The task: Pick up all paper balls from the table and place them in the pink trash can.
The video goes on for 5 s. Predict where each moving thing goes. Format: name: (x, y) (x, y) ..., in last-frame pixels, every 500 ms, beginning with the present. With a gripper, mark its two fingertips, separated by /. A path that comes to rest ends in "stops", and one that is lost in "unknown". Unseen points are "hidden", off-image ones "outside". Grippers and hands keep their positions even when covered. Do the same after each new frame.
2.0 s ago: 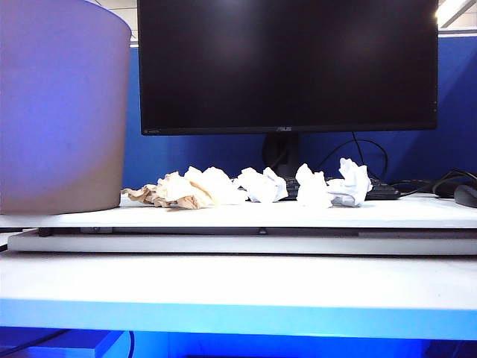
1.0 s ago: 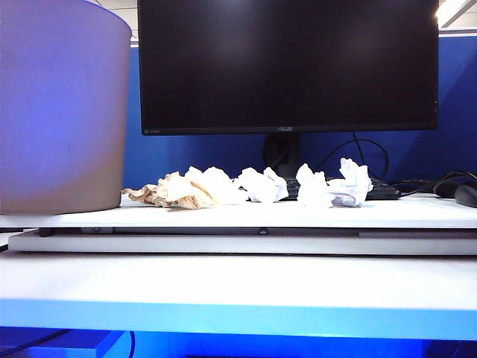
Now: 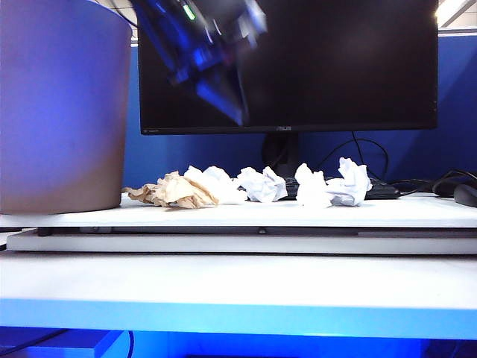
brown crumpled paper: (171, 191) (171, 191) (165, 190) (156, 190) (153, 190) (212, 184) (255, 126) (250, 47) hidden hidden hidden
white paper ball: (215, 186) (215, 186) (215, 186) (214, 187) (212, 186) (251, 187) (278, 174) (281, 178) stops
robot's left gripper: (240, 110)/(245, 109) (212, 121)/(214, 122) (187, 181)/(200, 194) (174, 176)/(195, 201) (158, 183)/(164, 191) (190, 186)/(191, 187) (265, 122)/(266, 123) (224, 5)/(226, 6) outside outside (234, 19)/outside

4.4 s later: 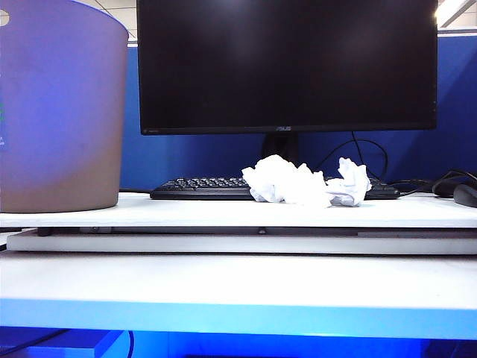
white paper ball: (282, 179) (282, 179) (282, 179) (282, 179) (279, 179) (275, 163) (271, 85) hidden hidden hidden hidden
white paper ball: (265, 184) (265, 184) (265, 184) (265, 184) (265, 184) (264, 168) (258, 88) hidden hidden hidden hidden
robot's left gripper: outside outside (254, 134)/(283, 117) (260, 148)/(298, 135) (254, 170)/(295, 168) (275, 174)/(275, 174) (273, 98)/(274, 98) outside outside outside outside

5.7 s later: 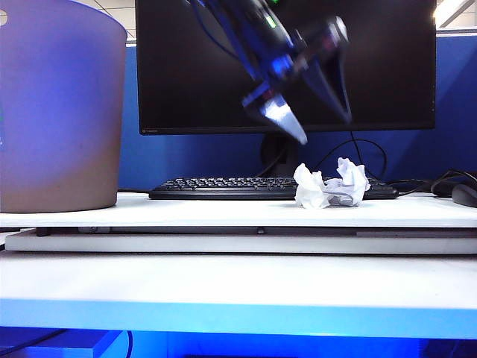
small white paper ball: (313, 187) (313, 187) (313, 189) (321, 192) (308, 147) (278, 69) hidden hidden hidden hidden hidden
robot's left gripper: (305, 137)/(347, 114) (304, 158)/(348, 152) (308, 182)/(352, 178) (325, 197)/(340, 197) (330, 189)/(331, 189) (271, 30)/(273, 30) outside outside outside (319, 113)/(346, 98) (338, 140)/(364, 139)

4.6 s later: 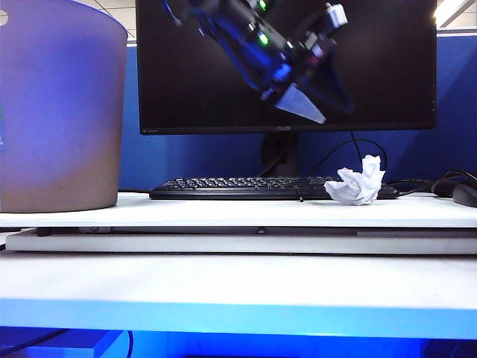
white paper ball: (357, 183) (357, 183) (356, 179) (342, 134) (186, 22) (115, 2) hidden hidden hidden hidden hidden
robot's left gripper: (325, 119)/(352, 108) (338, 155)/(364, 156) (346, 179)/(369, 186) (348, 141)/(349, 141) outside outside outside outside outside outside outside

